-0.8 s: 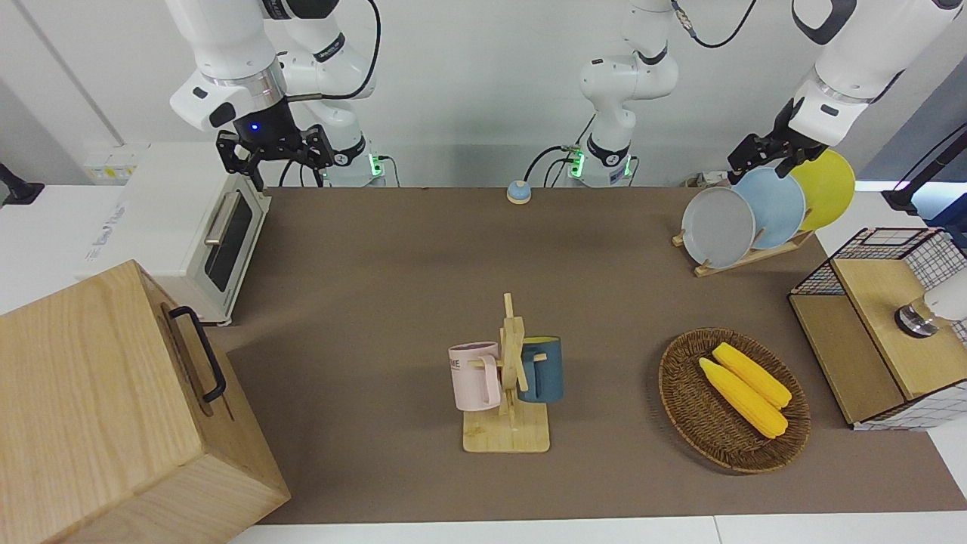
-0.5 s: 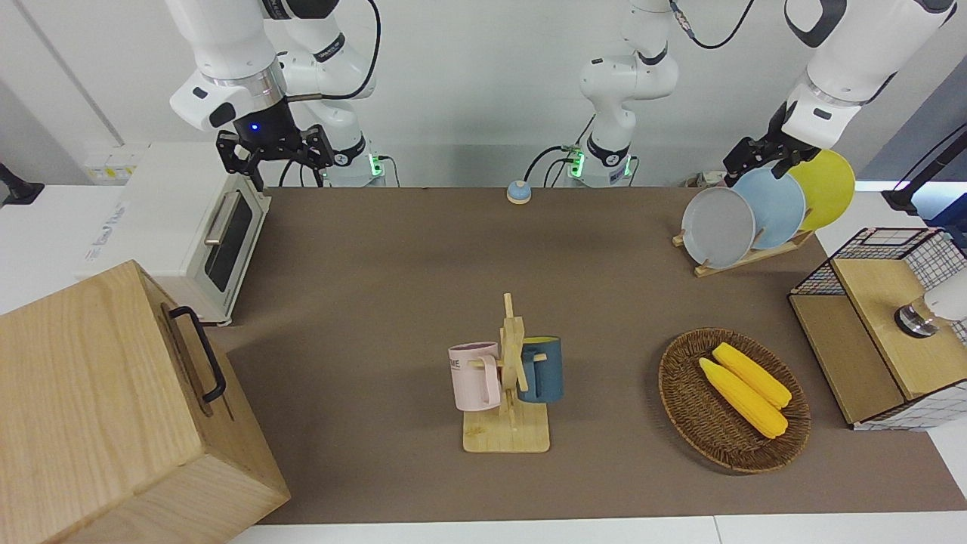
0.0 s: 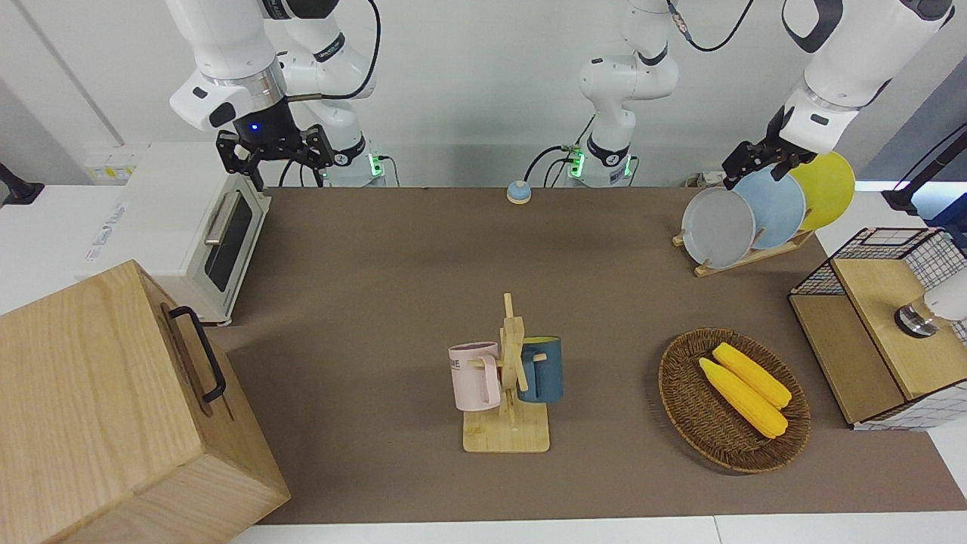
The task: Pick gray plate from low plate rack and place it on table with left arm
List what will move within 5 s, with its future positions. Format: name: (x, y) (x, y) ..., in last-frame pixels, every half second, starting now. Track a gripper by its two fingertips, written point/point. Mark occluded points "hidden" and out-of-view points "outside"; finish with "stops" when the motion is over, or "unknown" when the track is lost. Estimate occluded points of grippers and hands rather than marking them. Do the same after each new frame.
gray plate: (718, 227) (718, 227) (718, 227) (718, 227) (718, 227) (718, 226) (725, 223) (726, 222) (703, 227) (684, 242) (660, 258)
right gripper: (727, 187)/(775, 180) (730, 203)/(747, 195) (721, 207)/(733, 203) (712, 210)/(721, 210) (714, 210)/(722, 210) (718, 208)/(724, 210) (726, 202)/(732, 203) (730, 198)/(736, 200) (718, 204)/(724, 207) (697, 220)/(703, 223) (672, 236)/(678, 240)

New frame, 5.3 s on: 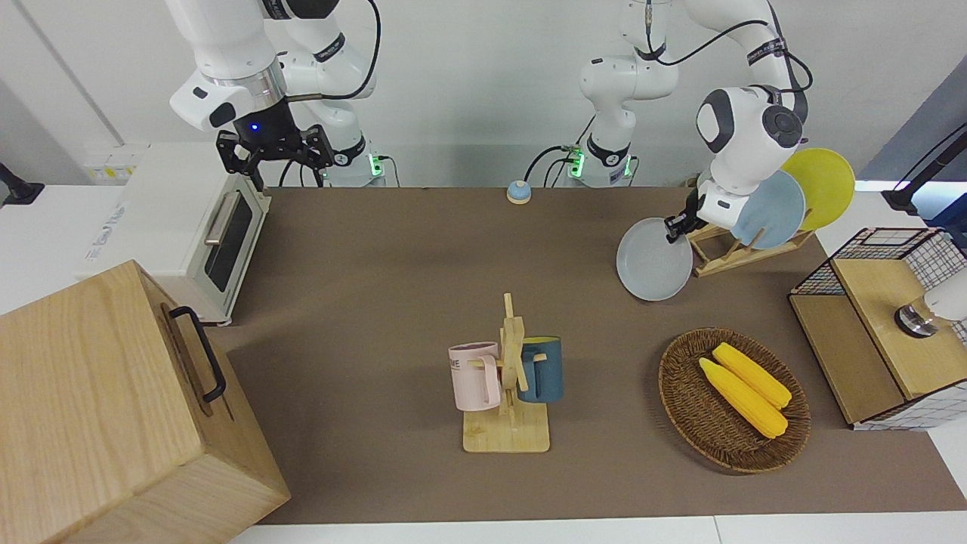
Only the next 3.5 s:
gray plate: (654, 258) (645, 264) (630, 272) (619, 278) stops
right gripper: (666, 237)/(672, 240) (656, 243)/(662, 247) (639, 252)/(645, 256) (623, 262)/(629, 266) (629, 258)/(636, 265) (663, 236)/(669, 243) (690, 207)/(708, 212) (707, 172)/(751, 172)

